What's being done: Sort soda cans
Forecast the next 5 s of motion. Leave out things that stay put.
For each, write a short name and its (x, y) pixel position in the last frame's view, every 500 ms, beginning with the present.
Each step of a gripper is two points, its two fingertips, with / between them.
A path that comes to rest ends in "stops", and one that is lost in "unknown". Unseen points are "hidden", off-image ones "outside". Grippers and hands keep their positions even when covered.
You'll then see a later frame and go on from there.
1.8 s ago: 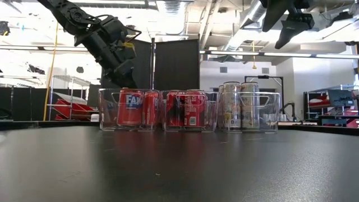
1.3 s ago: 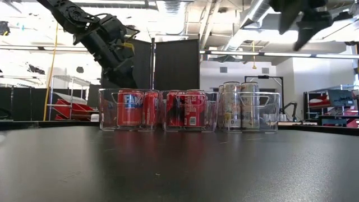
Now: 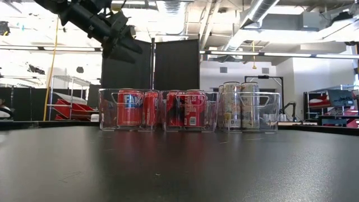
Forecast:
orange Fanta can: hidden hidden hidden hidden (245, 51) (189, 57) (173, 70) (165, 81) (156, 92) (144, 105) (132, 117)
robot's left gripper: (136, 61)/(143, 52) (136, 59)/(144, 51) (134, 60)/(143, 52) (131, 48)/(139, 41) (124, 49)/(133, 43) (115, 58)/(124, 52) (116, 57)/(125, 50) (116, 57)/(125, 49) (116, 57)/(126, 49) (117, 56)/(127, 47) (111, 61)/(120, 52)
robot's right gripper: outside outside outside outside (231, 31)/(240, 44) (193, 42)/(203, 53) (167, 51)/(175, 60) (158, 82)/(167, 86) (156, 85)/(165, 87) (149, 81)/(162, 85) (163, 77)/(175, 82)

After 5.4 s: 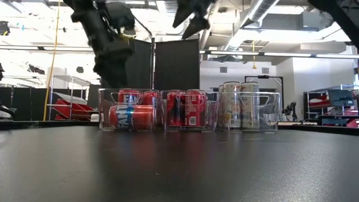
robot's left gripper: (120, 91)/(126, 87) (137, 104)/(138, 104) (137, 114)/(134, 114) (136, 118)/(133, 118) (134, 117)/(132, 118) (137, 123)/(131, 123) (139, 123)/(136, 124) (140, 114)/(139, 114) (151, 86)/(151, 85) (138, 109)/(138, 109) (135, 123)/(133, 124)
robot's right gripper: (174, 29)/(184, 39) (192, 19)/(201, 30) stops

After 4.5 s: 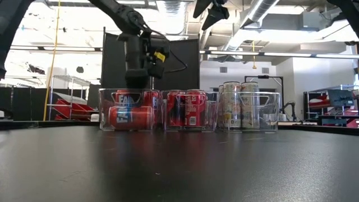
orange Fanta can: (131, 117) (130, 117) (129, 117) (135, 113) (142, 108) (142, 108) (142, 108) (143, 102) (148, 71) (152, 40) (154, 22)
robot's left gripper: (138, 109)/(138, 109) (135, 123)/(133, 124) (137, 123)/(136, 125) (142, 93)/(142, 94) (146, 57)/(147, 56) (140, 83)/(144, 80) (139, 93)/(145, 92) (141, 99)/(145, 99) (145, 82)/(150, 80) (150, 40)/(156, 32) (143, 5)/outside
robot's right gripper: (195, 18)/(203, 30) (195, 18)/(203, 30) (195, 18)/(203, 30) (195, 18)/(203, 30) (195, 19)/(203, 30) (196, 19)/(204, 31) (196, 19)/(204, 31) (196, 19)/(204, 31) (196, 19)/(204, 31) (197, 19)/(206, 29) outside/(189, 15)

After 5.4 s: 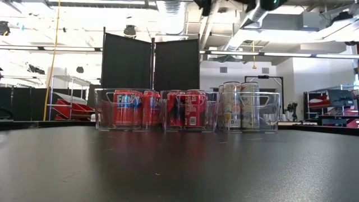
orange Fanta can: hidden hidden hidden hidden (165, 27) (157, 70) (152, 95) (152, 100) stops
robot's left gripper: outside outside outside outside (120, 21)/(130, 11) (101, 49)/(110, 45) (125, 79)/(132, 73) (140, 93)/(147, 89) (140, 92)/(145, 89) (142, 99)/(147, 96) (142, 100)/(148, 97)
robot's right gripper: outside outside outside outside (170, 19)/(177, 31) (151, 61)/(160, 70) (152, 87)/(162, 91) (153, 88)/(164, 92) (157, 90)/(166, 93) (153, 89)/(160, 91) (149, 86)/(156, 88)

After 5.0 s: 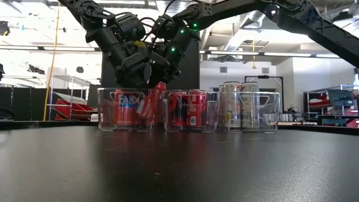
orange Fanta can: (151, 102) (148, 105) (145, 108) stops
robot's left gripper: (142, 100)/(148, 97) (142, 100)/(149, 97) (140, 95)/(147, 90) (142, 48)/(149, 37) (137, 25)/(139, 20) outside outside outside (127, 30)/(127, 30) (109, 48)/(109, 48) (104, 50)/(104, 50)
robot's right gripper: (149, 86)/(156, 88) (147, 85)/(154, 87) (158, 79)/(165, 83) (171, 26)/(177, 34) outside outside outside outside outside outside (268, 6)/(268, 6)

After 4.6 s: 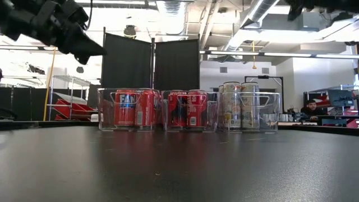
robot's left gripper: (107, 53)/(107, 53) (103, 51)/(103, 51) (92, 48)/(92, 48) (86, 38)/(86, 38) (85, 40)/(85, 40) (95, 54)/(95, 54) (93, 58)/(93, 58) (93, 59)/(93, 59) (94, 62)/(94, 62) stops
robot's right gripper: outside (267, 9)/(267, 9) (275, 6)/(275, 6) (277, 12)/(277, 12) (285, 18)/(285, 18) (283, 25)/(283, 25) (280, 37)/(280, 37) (281, 36)/(281, 36) (283, 43)/(283, 43) (283, 53)/(283, 53) (283, 54)/(283, 54)

